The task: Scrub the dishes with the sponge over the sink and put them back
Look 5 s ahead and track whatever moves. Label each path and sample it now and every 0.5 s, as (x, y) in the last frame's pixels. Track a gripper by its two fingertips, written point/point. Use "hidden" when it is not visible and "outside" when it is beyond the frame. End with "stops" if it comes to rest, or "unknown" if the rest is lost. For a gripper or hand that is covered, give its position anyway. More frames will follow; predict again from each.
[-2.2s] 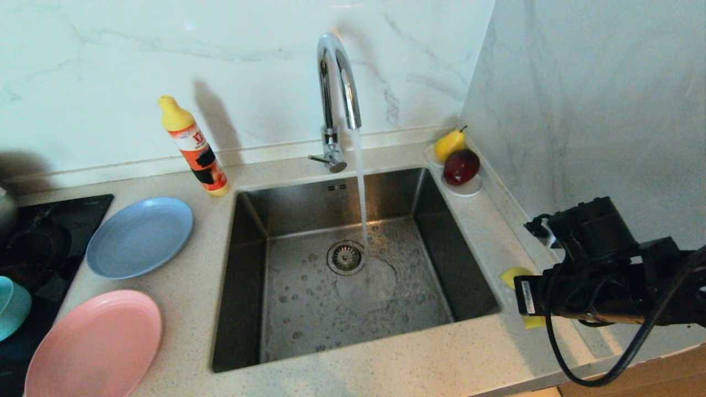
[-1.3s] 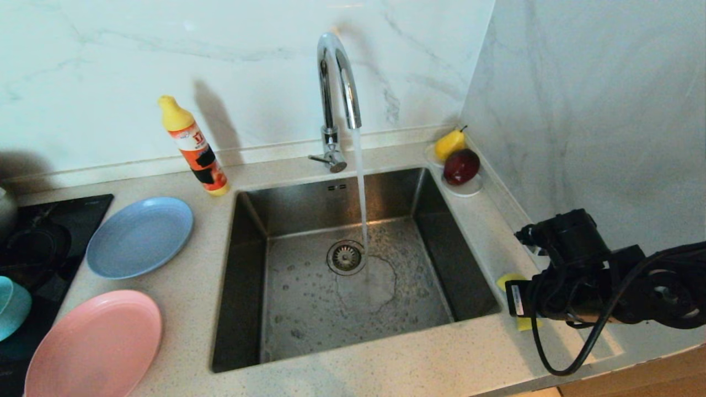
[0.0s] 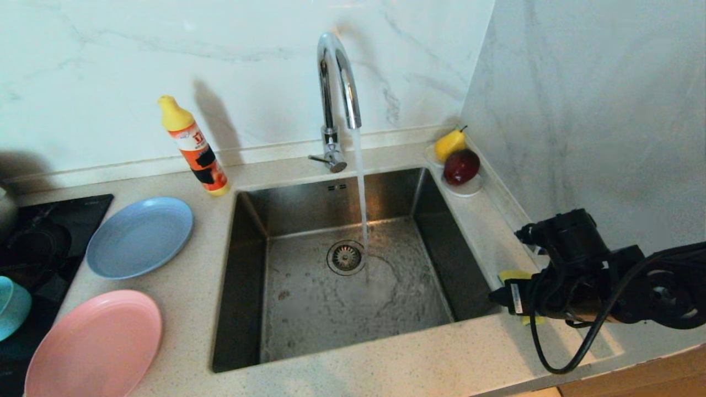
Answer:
yellow and green sponge: (523, 298) (523, 298) (523, 298) (523, 296) (523, 294) (526, 284) (513, 268) (500, 253) (482, 246) (457, 251) (444, 257)
robot's right gripper: (488, 300)/(533, 300) (489, 305)/(540, 306) (489, 307)/(543, 308) (500, 309)/(532, 309) (516, 309)/(517, 309) (517, 295)/(518, 295) (500, 286)/(501, 285) (493, 276)/(495, 276) (473, 273)/(474, 273) (448, 271)/(449, 271) (436, 285)/(437, 285)

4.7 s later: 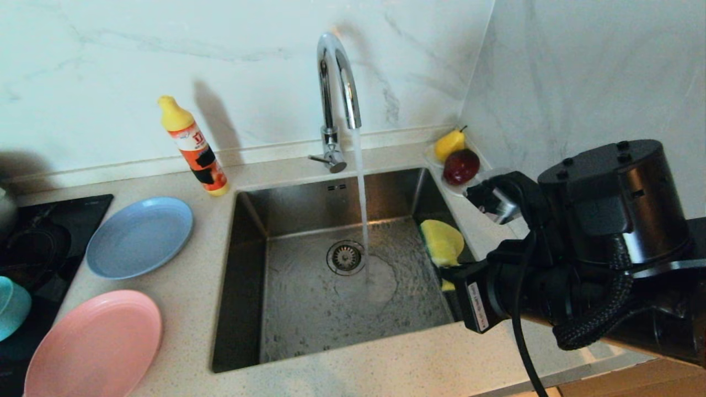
yellow and green sponge: (446, 254) (442, 261) (440, 265) (438, 261) (436, 260) (435, 264) (435, 264) (437, 265) (439, 264) stops
robot's right gripper: (439, 275)/(441, 275) (436, 290)/(437, 289) (434, 284)/(435, 283) (433, 280)/(434, 280) (430, 278)/(431, 278) (429, 282)/(431, 282) (430, 282)/(431, 282) (431, 284)/(432, 284) (433, 284)/(434, 284) (438, 280)/(439, 279) (438, 279)/(439, 278)

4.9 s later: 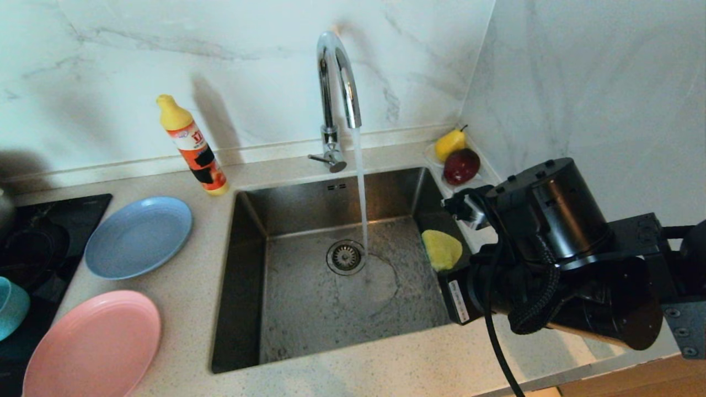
teal bowl: (0, 309) (0, 309) (0, 312) (0, 317) (0, 322) (0, 329) hidden hidden (19, 216) (131, 202) (239, 217)
robot's left gripper: outside outside outside outside outside outside outside outside outside (111, 216)/(112, 215) (219, 229)/(221, 229)

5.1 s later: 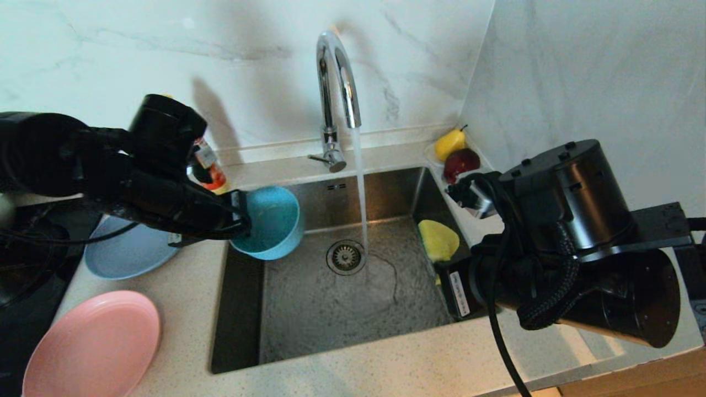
teal bowl: (266, 223) (325, 240) (343, 244) (351, 234) (355, 228) (353, 227) (345, 225) (337, 222) (304, 180) (258, 118) (234, 90)
robot's left gripper: (242, 233)/(244, 232) (301, 248)/(303, 248) (318, 251)/(319, 251) (326, 243)/(327, 243) (331, 235)/(332, 235) (332, 238)/(333, 237) (331, 239)/(332, 238) (320, 237)/(321, 237) (276, 201)/(278, 201) (226, 120)/(227, 120) (209, 93)/(210, 93)

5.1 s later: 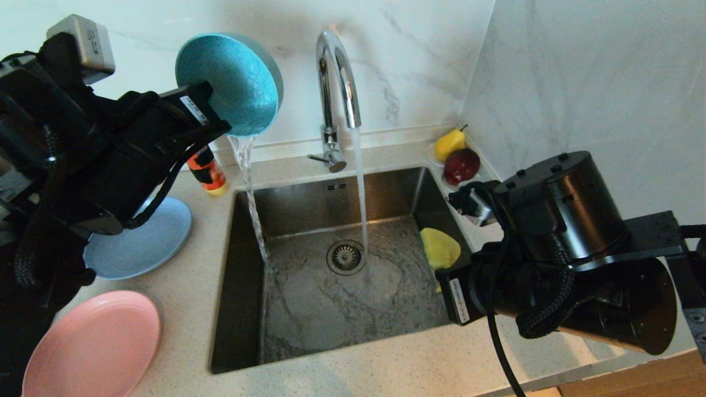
yellow and green sponge: (442, 259) (440, 263) (436, 266) (432, 270) (427, 276) (402, 274) (380, 275) (377, 266) (380, 251) (379, 240) (372, 240)
teal bowl: (229, 85) (188, 46) (197, 104) (218, 185) (241, 253) (285, 250) (317, 254) (333, 253) (344, 250) (353, 246) (356, 240)
robot's left gripper: (203, 89)/(204, 88) (163, 48)/(164, 47) (181, 89)/(183, 89) (193, 211)/(195, 211) (214, 236)/(215, 236) (259, 228)/(261, 229) (289, 234)/(291, 234) (308, 232)/(310, 232) (316, 235)/(318, 236) (321, 228)/(323, 228) (323, 218)/(325, 219)
robot's right gripper: (435, 278)/(436, 278) (433, 280)/(434, 280) (431, 280)/(432, 279) (432, 281)/(433, 280) (421, 304)/(423, 303) (390, 294)/(392, 294) (363, 301)/(365, 300) (360, 287)/(362, 286) (362, 253)/(363, 253) (364, 247)/(366, 247) (355, 254)/(357, 254)

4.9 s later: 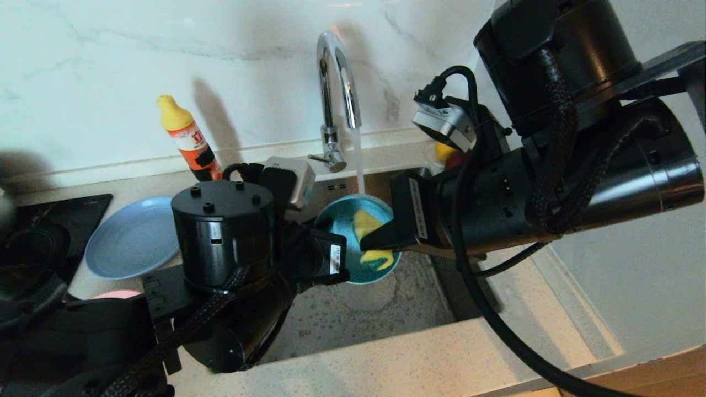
yellow and green sponge: (372, 240) (370, 236) (368, 233) (367, 230) (372, 235) (371, 234) (353, 255) (342, 266) (358, 240) (374, 213) (386, 194)
teal bowl: (356, 239) (353, 242) (349, 244) (346, 245) (343, 242) (343, 236) (342, 230) (342, 226) (339, 227) stops
robot's left gripper: (324, 220)/(326, 220) (317, 215)/(319, 215) (313, 221)/(315, 221) (313, 227)/(315, 227) (309, 220)/(311, 221) (308, 215)/(310, 216) (309, 208)/(310, 209) (307, 208)/(309, 208) (304, 209)/(306, 209) (302, 213)/(304, 213) (301, 214)/(303, 214)
robot's right gripper: (357, 252)/(358, 253) (366, 246)/(367, 246) (362, 225)/(363, 225) (351, 225)/(353, 225) (361, 244)/(362, 245) (368, 250)/(370, 250) (339, 278)/(340, 278) (327, 293)/(328, 293) (362, 254)/(364, 254) (378, 230)/(380, 230) (393, 197)/(394, 198)

